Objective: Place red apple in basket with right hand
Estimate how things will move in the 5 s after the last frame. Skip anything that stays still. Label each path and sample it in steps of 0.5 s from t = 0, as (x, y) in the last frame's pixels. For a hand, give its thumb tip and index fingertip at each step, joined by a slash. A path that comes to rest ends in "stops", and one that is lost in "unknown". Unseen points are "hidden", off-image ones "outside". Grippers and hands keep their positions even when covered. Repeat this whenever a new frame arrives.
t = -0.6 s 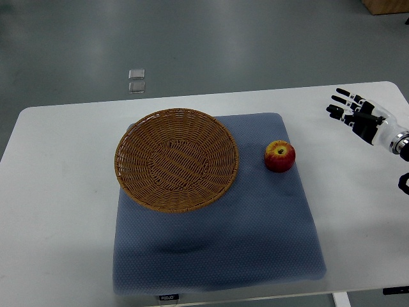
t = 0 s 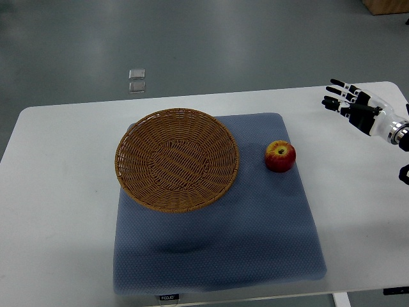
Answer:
red apple: (280, 156) (280, 156) (280, 156) (280, 156) (280, 156) (280, 156) (280, 156) (270, 151) (227, 157) (185, 163) (168, 168)
white and black robot hand: (325, 98)/(331, 81) (312, 117)/(308, 90) (299, 135)/(286, 100) (290, 152)/(269, 113) (285, 164)/(260, 127) (283, 172)/(258, 136) (284, 175)/(260, 144) (272, 167)/(253, 143) (232, 173)/(209, 150) (191, 180)/(165, 158) (181, 166)/(157, 140)

